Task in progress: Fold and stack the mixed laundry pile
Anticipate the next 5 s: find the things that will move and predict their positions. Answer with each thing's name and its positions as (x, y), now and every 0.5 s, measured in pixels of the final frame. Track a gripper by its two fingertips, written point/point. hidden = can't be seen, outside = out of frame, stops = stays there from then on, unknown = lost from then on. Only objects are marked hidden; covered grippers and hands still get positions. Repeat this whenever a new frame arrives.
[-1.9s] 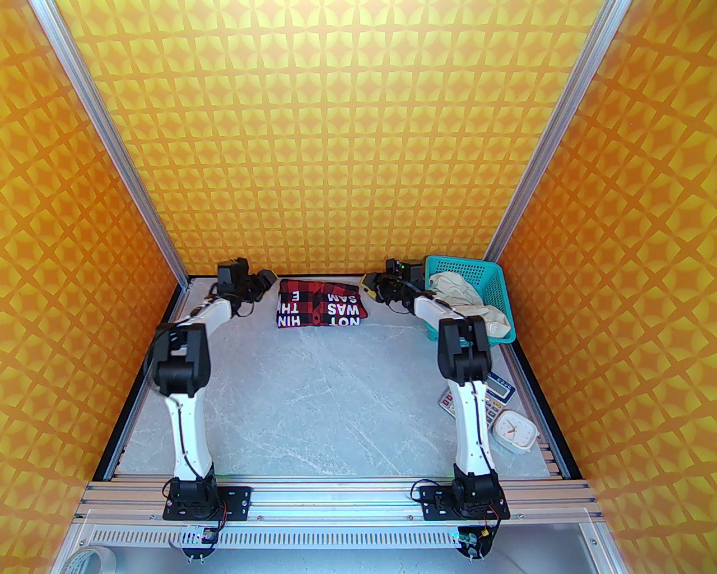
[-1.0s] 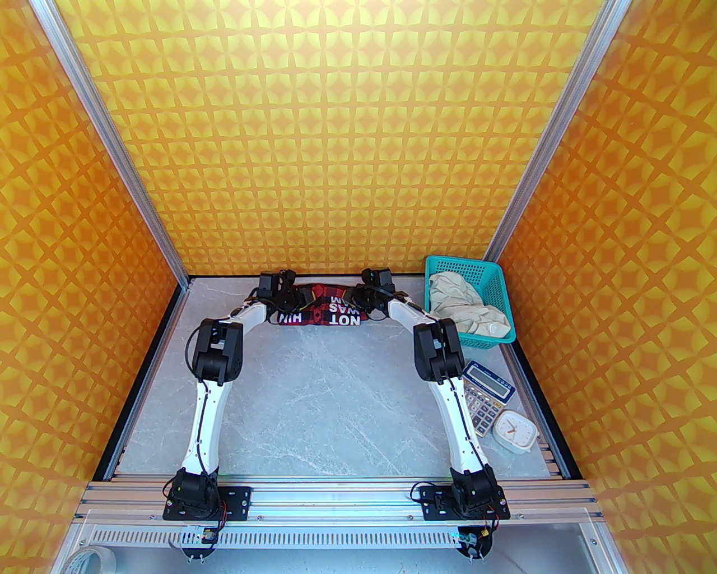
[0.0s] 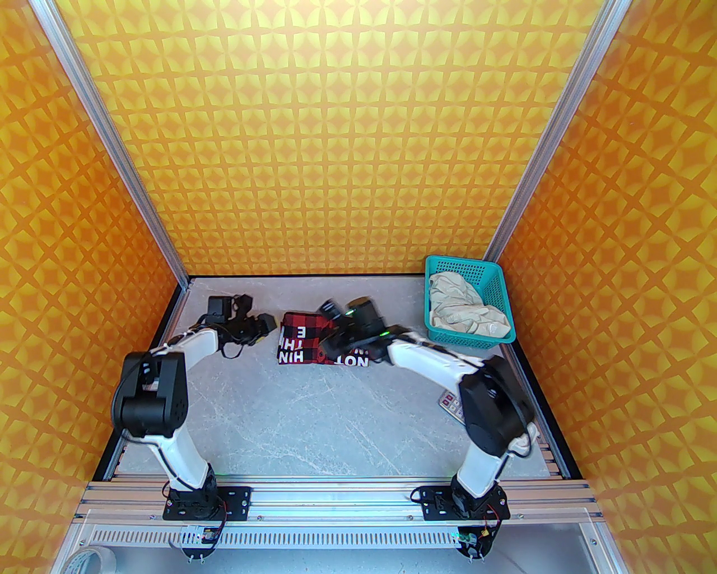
red and black plaid shirt: (325, 339) (325, 339) (328, 341) (331, 344) (334, 346) (311, 332) (293, 327) (319, 346) (345, 379) (359, 397) (356, 389)
left gripper: (277, 326)/(264, 339) (274, 332)/(261, 345) (279, 337)/(265, 354) (290, 338)/(280, 354) (303, 340)/(296, 353) (287, 321)/(285, 324) (283, 307)/(280, 311) (338, 341)/(335, 345) (352, 348)/(347, 358) (346, 353)/(341, 365) (324, 356)/(322, 365)
right gripper: (319, 345)/(327, 357) (290, 342)/(295, 355) (287, 343)/(292, 354) (292, 349)/(296, 362) (297, 357)/(300, 372) (302, 351)/(308, 361) (307, 346)/(311, 356) (380, 361)/(383, 369) (390, 373)/(394, 382) (393, 387)/(395, 396) (388, 383)/(388, 391)

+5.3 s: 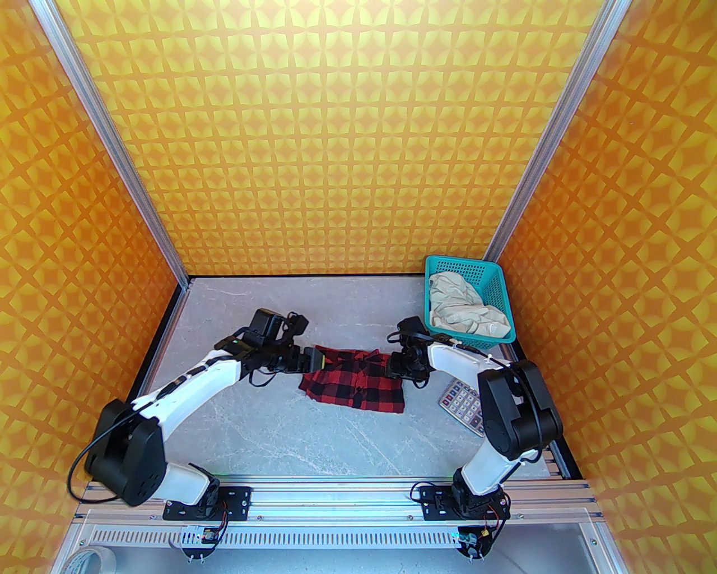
red and black plaid shirt: (354, 379) (354, 380) (354, 380) (354, 380) (354, 380) (354, 377) (352, 369) (330, 346) (261, 302) (229, 290) (227, 290)
left gripper: (324, 358)/(324, 365) (334, 344)/(333, 351) (338, 339)/(336, 348) (332, 349)/(329, 360) (325, 359)/(322, 372) (326, 365)/(324, 376) (333, 362)/(332, 367) (307, 339)/(305, 344) (241, 300)/(239, 305) (211, 293)/(208, 297) (227, 285)/(223, 293)
right gripper: (388, 362)/(388, 370) (374, 354)/(375, 362) (367, 349)/(369, 356) (370, 347)/(373, 354) (374, 344)/(376, 352) (376, 352)/(378, 359) (376, 367)/(377, 372) (379, 346)/(381, 353) (413, 316)/(417, 325) (455, 304)/(460, 314) (456, 304)/(460, 312)

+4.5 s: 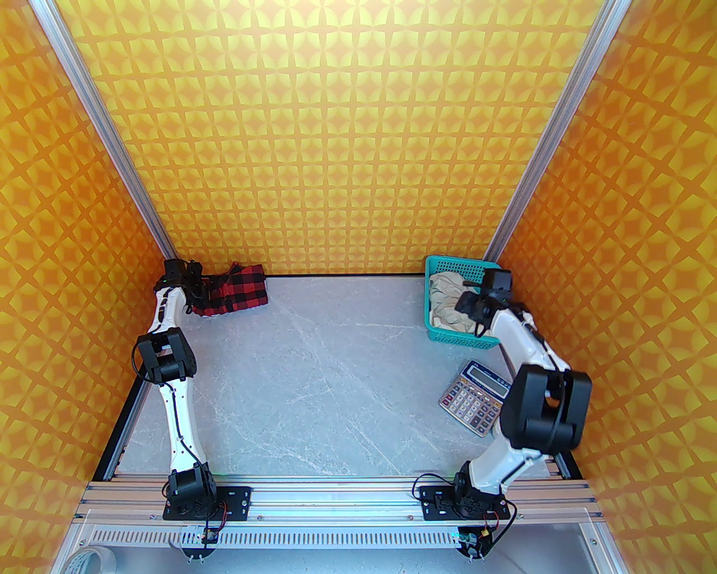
beige shorts: (464, 307) (462, 308) (460, 308) (432, 303) (344, 335) (331, 383) (329, 376) (326, 368) (323, 348) (323, 340) (319, 341)
left gripper: (211, 293)/(208, 297) (227, 285)/(223, 293) (243, 278)/(238, 289) (274, 293)/(271, 302) (294, 313)/(292, 321) (296, 353)/(292, 365) (305, 358)/(302, 368) (314, 363)/(312, 371) (308, 359)/(306, 367) (318, 366)/(313, 376) (335, 370)/(327, 380)
right gripper: (455, 304)/(460, 314) (456, 304)/(460, 312) (458, 304)/(460, 309) (441, 300)/(444, 305) (361, 321)/(363, 328) (325, 325)/(327, 335) (331, 335)/(333, 342) (337, 345)/(338, 350) (329, 299)/(330, 304) (337, 289)/(339, 297) (359, 313)/(362, 323)

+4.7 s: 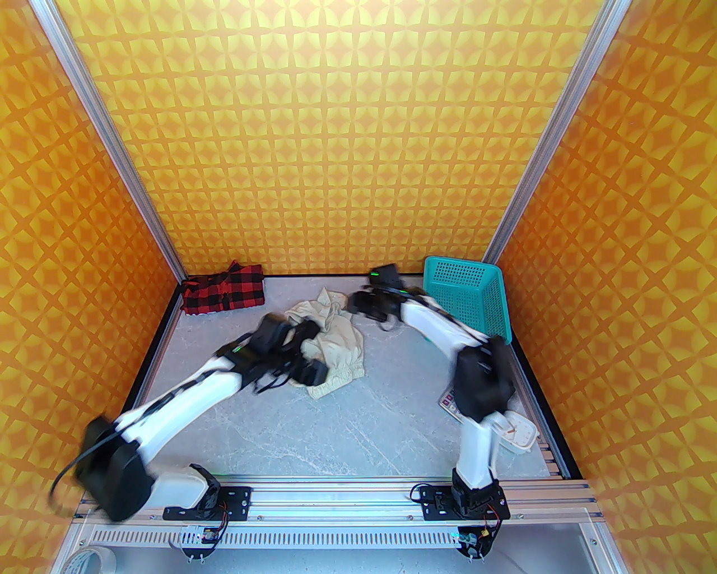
beige shorts: (322, 341) (318, 340) (314, 340) (310, 340) (304, 337) (303, 337) (304, 337) (328, 340) (343, 342) (342, 341) (342, 330)
left gripper: (328, 370)/(320, 382) (339, 370)/(331, 379) (350, 371)/(341, 375) (361, 371)/(352, 371) (357, 373)/(347, 372) (347, 377)/(344, 376) (357, 357)/(354, 358) (328, 342)/(326, 345) (310, 332)/(309, 337) (310, 331)/(309, 335) (302, 317)/(301, 321)
right gripper: (346, 299)/(350, 309) (367, 323)/(370, 332) (388, 346)/(391, 354) (409, 369)/(412, 377) (408, 369)/(411, 377) (407, 370)/(410, 378) (406, 368)/(409, 376) (394, 364)/(404, 379) (382, 356)/(395, 377) (374, 348)/(383, 368) (385, 327)/(389, 338)

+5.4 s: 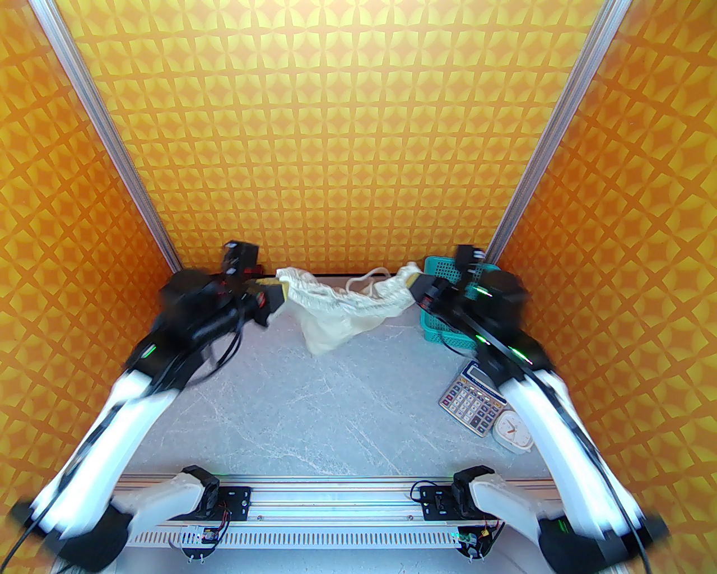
beige shorts: (344, 307) (320, 371) (344, 250) (334, 329) (341, 348) (339, 348) (328, 359) (320, 367) (319, 372) (316, 381) (316, 382)
left gripper: (287, 288)/(286, 294) (292, 277)/(291, 283) (285, 212)/(285, 217) (277, 359)/(277, 364) (286, 363)/(283, 372) (293, 357)/(291, 363) (295, 338)/(293, 343) (299, 320)/(297, 325) (311, 313)/(310, 319) (326, 310)/(325, 316) (318, 318)/(317, 323)
right gripper: (408, 280)/(410, 285) (394, 293)/(397, 298) (383, 223)/(385, 229) (390, 363)/(392, 369) (391, 367)/(395, 376) (373, 383)/(375, 390) (319, 408)/(321, 415) (333, 381)/(335, 389) (355, 370)/(357, 377) (343, 395)/(345, 402) (346, 361)/(348, 367)

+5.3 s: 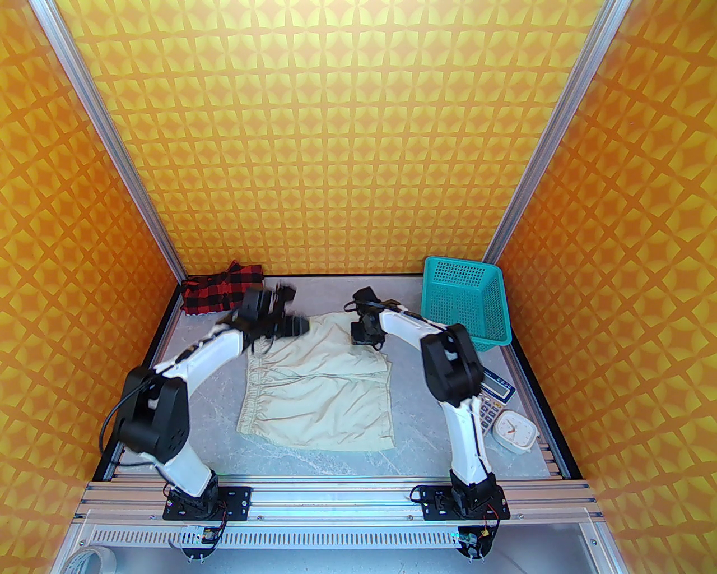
beige shorts: (316, 382) (320, 378) (330, 362) (330, 362) (330, 362) (330, 361) (330, 359) (332, 362) (333, 365) (332, 358) (332, 350)
left gripper: (309, 324)/(308, 330) (297, 374)/(296, 381) (292, 378)/(291, 385) (270, 393)/(266, 401) (272, 398)/(268, 405) (268, 399)/(265, 404) (261, 396)/(259, 400) (263, 388)/(260, 392) (264, 379)/(262, 384) (263, 360)/(261, 364) (262, 342)/(260, 346)
right gripper: (351, 331)/(352, 337) (343, 306)/(344, 313) (355, 295)/(357, 300) (369, 316)/(373, 325) (386, 393)/(400, 409) (394, 422)/(406, 435) (394, 418)/(398, 423) (401, 392)/(404, 397) (409, 365)/(411, 371) (389, 327)/(391, 332) (367, 295)/(370, 299)

